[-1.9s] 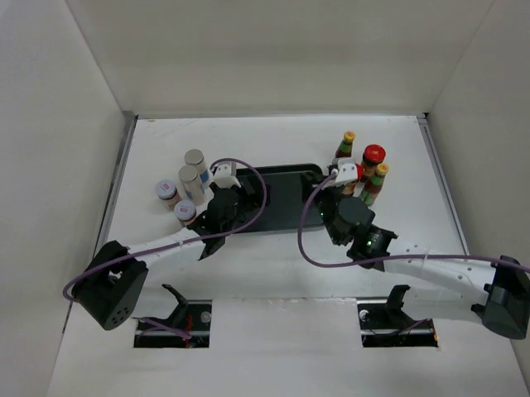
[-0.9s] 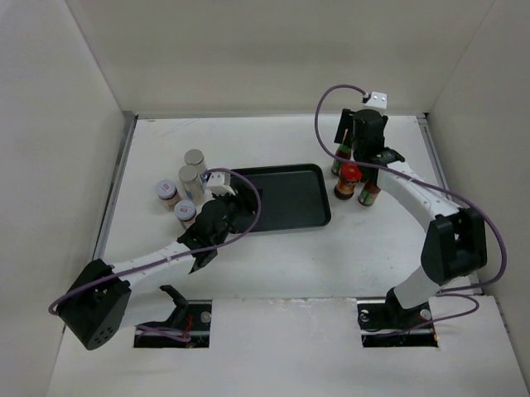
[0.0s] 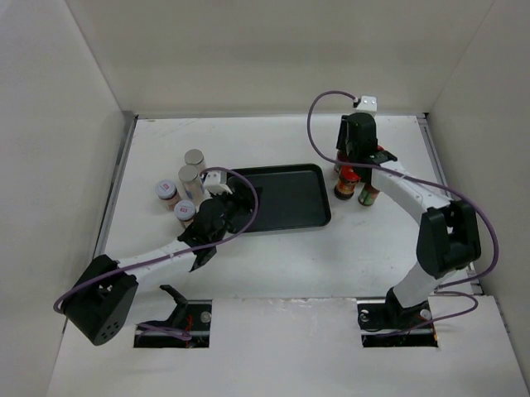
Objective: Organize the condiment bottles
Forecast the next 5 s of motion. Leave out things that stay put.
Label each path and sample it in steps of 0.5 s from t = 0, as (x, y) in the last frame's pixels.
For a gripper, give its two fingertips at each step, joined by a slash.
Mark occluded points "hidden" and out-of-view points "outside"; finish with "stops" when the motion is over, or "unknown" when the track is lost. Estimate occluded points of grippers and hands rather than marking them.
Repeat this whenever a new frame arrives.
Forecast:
yellow-capped sauce bottle: (344, 152) (316, 150) (309, 167) (308, 167) (308, 167) (308, 167) (308, 167) (308, 167) (308, 167) hidden hidden
yellow-capped sauce bottle: (373, 185) (373, 185) (373, 185) (373, 185) (373, 185) (373, 185) (373, 186) (359, 175) (295, 172) (280, 164) (285, 162)
robot's right gripper: (343, 134)/(354, 135) (316, 127)/(327, 127) (306, 148)/(317, 147) (304, 143)/(322, 142) (376, 143)/(396, 151) (377, 160)/(393, 167) (376, 165)/(387, 169) (365, 146)/(378, 148) (290, 150)/(302, 148) (273, 147)/(283, 145) (279, 144)/(289, 142)

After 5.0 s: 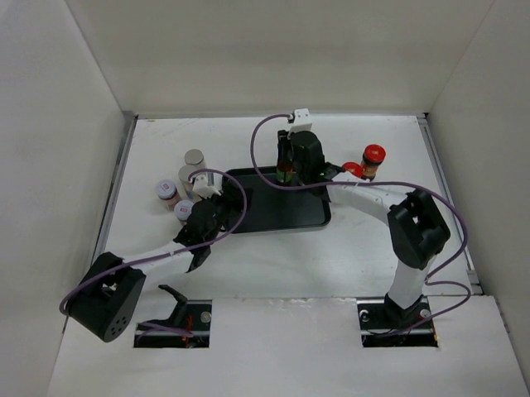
tall silver-lidded shaker: (192, 184) (192, 184) hidden hidden hidden (201, 178) (249, 173) (259, 171) stops
robot's left gripper: (235, 192)/(251, 189) (229, 185)/(245, 182) (194, 157)/(210, 149) (171, 181)/(197, 169) (175, 176)/(197, 168) (183, 172)/(201, 166) (229, 158)/(248, 157) (247, 158)/(266, 158) (250, 153)/(277, 153) (183, 153)/(211, 142) (181, 163)/(205, 154)
robot's right gripper: (279, 144)/(289, 142) (277, 134)/(296, 131) (299, 163)/(305, 162) (293, 188)/(304, 187) (292, 188)/(305, 187) (293, 188)/(306, 187) (301, 185)/(315, 185) (300, 186)/(315, 186) (300, 186)/(314, 186) (298, 187)/(314, 187) (295, 189)/(313, 189)

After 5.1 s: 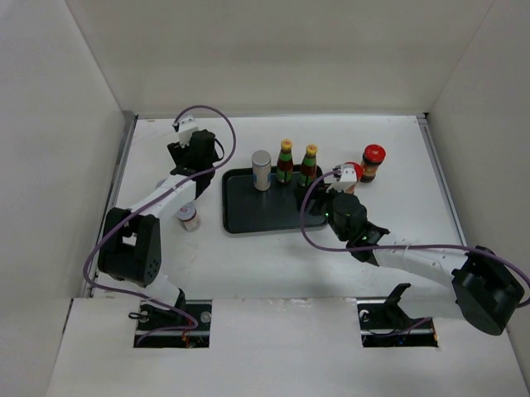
small white-lidded jar: (187, 215) (187, 215) (187, 215) (187, 215) hidden hidden hidden hidden (240, 204) (240, 208) (238, 208)
robot's left gripper: (184, 159)/(204, 152) (191, 154)/(209, 149) (227, 163)/(245, 160) (225, 159)/(253, 155) (177, 185)/(204, 173) (171, 215)/(196, 203) (176, 212)/(195, 203) (203, 188)/(223, 182) (228, 195)/(248, 193) (228, 203)/(248, 200) (207, 190)/(234, 182)

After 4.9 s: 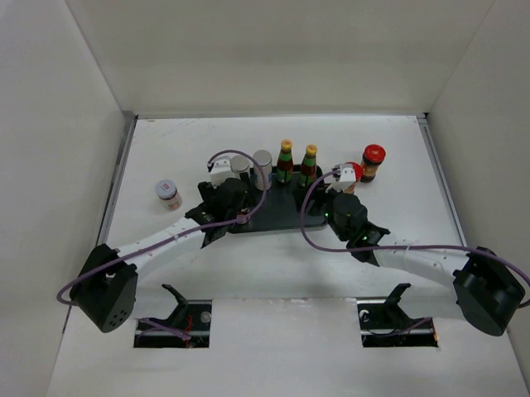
small white-lidded jar: (168, 194) hidden hidden hidden hidden (265, 192) (267, 197) stops
robot's left gripper: (219, 196)/(247, 191) (159, 191)/(183, 173) (153, 196)/(173, 178) (158, 196)/(173, 183) (191, 174)/(211, 164) (251, 176)/(272, 174) (255, 187)/(275, 186) (255, 187)/(280, 186) (263, 163)/(269, 163) (200, 192)/(203, 190) (184, 202)/(188, 199)
robot's right gripper: (293, 190)/(310, 189) (292, 191)/(310, 190) (290, 194)/(307, 192) (289, 194)/(307, 192) (290, 194)/(308, 192) (302, 183)/(320, 184) (304, 184)/(322, 185) (304, 184)/(322, 185) (319, 181)/(319, 182) (324, 170)/(325, 170) (343, 161)/(363, 167)

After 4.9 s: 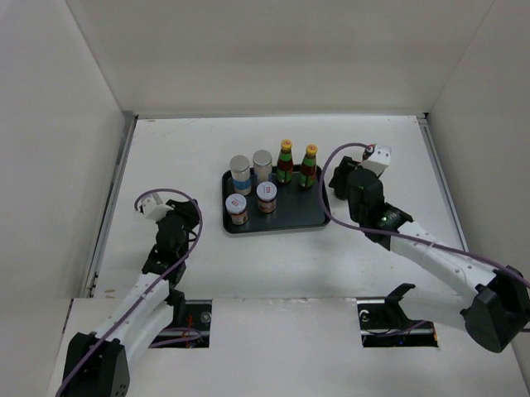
red-lidded sauce jar: (347, 181) (347, 181) (347, 181) (323, 184) (289, 188) (281, 191) stops
red-lidded sauce jar: (370, 163) (370, 163) (370, 163) (370, 163) (370, 163) (370, 163) (370, 163) (368, 162) (347, 171) (319, 188) (311, 193)
small white-lidded jar: (267, 197) (267, 197) (267, 197) (267, 197) (265, 197) (254, 200) stops
robot's left gripper: (189, 203)/(193, 199) (193, 206)/(197, 202) (195, 204)/(200, 200) (190, 208)/(202, 198) (189, 208)/(202, 197) (189, 208)/(202, 196) (189, 207)/(202, 196) (189, 207)/(202, 196) (189, 210)/(206, 196) (185, 211)/(205, 194) (183, 212)/(204, 194)
robot's right gripper: (337, 168)/(355, 173) (340, 162)/(366, 169) (339, 172)/(358, 176) (314, 177)/(336, 176) (276, 182)/(297, 180) (285, 162)/(307, 161) (364, 144)/(390, 154) (361, 154)/(382, 160) (346, 166)/(367, 171) (307, 181)/(328, 180) (298, 170)/(325, 171)

